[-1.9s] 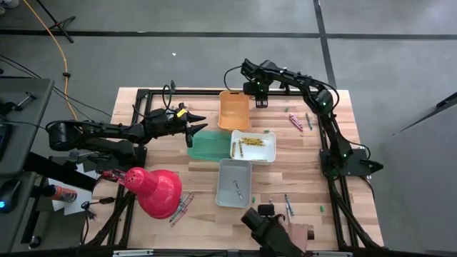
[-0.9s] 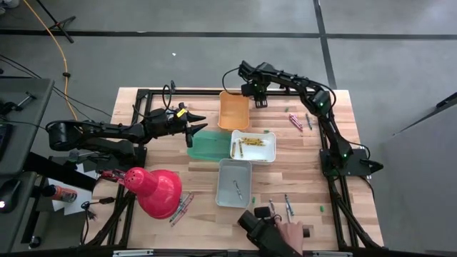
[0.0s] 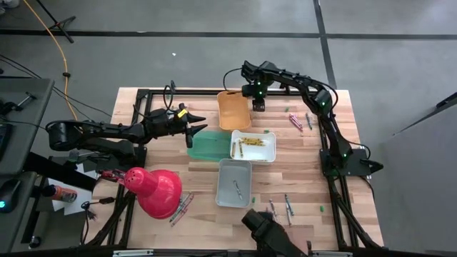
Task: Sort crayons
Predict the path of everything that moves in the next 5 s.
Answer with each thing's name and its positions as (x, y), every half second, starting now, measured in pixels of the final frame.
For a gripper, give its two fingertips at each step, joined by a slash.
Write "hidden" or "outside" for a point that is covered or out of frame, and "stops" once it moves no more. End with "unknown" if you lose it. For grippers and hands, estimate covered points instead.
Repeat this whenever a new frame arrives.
robot's right gripper: (256, 108)/(257, 104) (252, 119)/(253, 117) (252, 126)/(252, 125) (247, 126)/(247, 126) (250, 122)/(250, 122) (252, 114)/(252, 114) (250, 117)/(250, 117) (247, 120)/(250, 116) (246, 118)/(250, 115) (246, 119)/(250, 116) (251, 120)/(255, 116)

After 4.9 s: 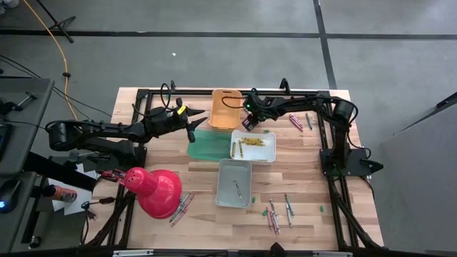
gray crayon: (248, 113) (249, 112) (245, 118) (238, 128) (231, 139) (229, 146) (229, 153) (231, 161) (229, 173) (226, 187) (227, 192)
robot's left gripper: (205, 112)/(207, 117) (205, 111)/(207, 117) (204, 113)/(206, 118) (196, 116)/(198, 121) (204, 124)/(204, 130) (210, 136)/(210, 143) (206, 130)/(206, 137) stops
robot's right gripper: (252, 119)/(256, 115) (255, 118)/(256, 117) (261, 116)/(261, 116) (257, 120)/(257, 120) (238, 142)/(238, 142) (233, 145)/(233, 145) (234, 155)/(234, 155) (239, 166)/(239, 166) (239, 172)/(239, 171) (239, 182)/(238, 176) (248, 181)/(249, 175)

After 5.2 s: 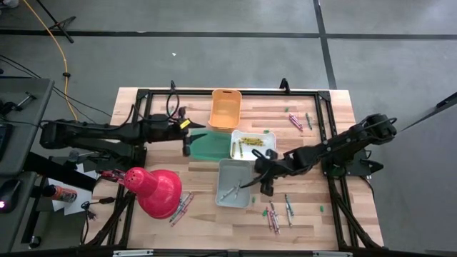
pink crayon: hidden hidden (172, 119) (172, 119) (172, 119) (172, 119) (172, 119) (174, 122) (178, 128) stops
pink crayon: hidden hidden (172, 122) (172, 122) (172, 122) (172, 122) (172, 122) (173, 125) (171, 135) (169, 142) (169, 142)
robot's left gripper: (206, 127)/(207, 133) (198, 108)/(201, 113) (186, 102)/(190, 105) (182, 99)/(186, 102) (179, 104)/(183, 107) (180, 109)/(183, 113) (180, 109)/(183, 112) (182, 111)/(182, 112) (185, 99)/(185, 99) (212, 109)/(212, 109) (228, 166)/(228, 166)
robot's right gripper: (256, 178)/(257, 172) (266, 140)/(270, 135) (275, 122)/(281, 119) (272, 126)/(277, 122) (271, 129)/(275, 125) stops

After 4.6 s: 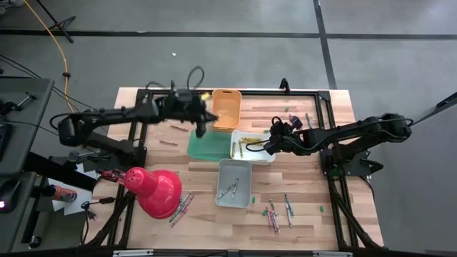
gray crayon: hidden hidden (231, 176) (234, 177) (238, 179) (242, 181) stops
robot's left gripper: (217, 118)/(217, 118) (230, 171)/(230, 171) (232, 166)/(232, 166) (233, 193)/(233, 193) (237, 184)/(236, 187) (232, 154)/(231, 162) (213, 117)/(215, 125) (209, 102)/(211, 109) (210, 105)/(211, 111) (210, 109)/(212, 115) (210, 109)/(211, 115)
robot's right gripper: (270, 130)/(275, 126) (270, 130)/(274, 126) (270, 130)/(274, 126) (270, 130)/(274, 126) (270, 130)/(275, 126) (270, 130)/(275, 126) (272, 128)/(276, 124) (286, 113)/(291, 111) (296, 115)/(301, 114) stops

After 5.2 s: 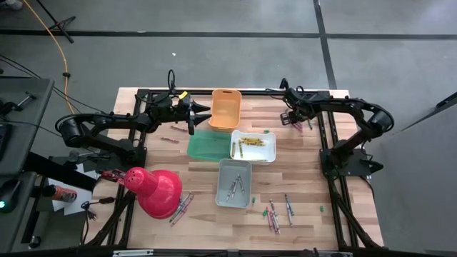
gray crayon: (296, 121) (296, 121) (296, 120) (296, 120) (296, 119) (296, 118) (296, 118) (296, 118) hidden hidden (281, 112)
pink crayon: (295, 126) (290, 131) (287, 133) (285, 135) stops
robot's right gripper: (295, 119)/(300, 118) (294, 120)/(299, 119) (299, 118)/(299, 118) (298, 117)/(298, 117) (294, 114)/(294, 114) (295, 114)/(297, 114) (293, 116)/(300, 113) (296, 119)/(296, 119) (293, 113)/(293, 113) (288, 106)/(288, 106) (265, 121)/(265, 121)

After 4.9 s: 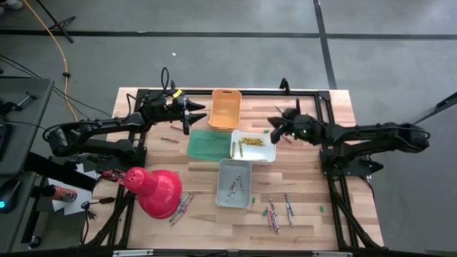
gray crayon: (281, 112) (281, 112) (281, 112) (281, 112) (282, 113) (281, 114) hidden hidden hidden hidden (231, 179)
robot's right gripper: (268, 119)/(268, 119) (272, 119)/(272, 119) (281, 113)/(285, 111) (279, 110)/(285, 107) (283, 114)/(283, 113) (280, 114)/(280, 114) (268, 117)/(268, 117) (253, 130)/(253, 130) (247, 132)/(247, 132) (239, 174)/(239, 174) (231, 180)/(231, 180)

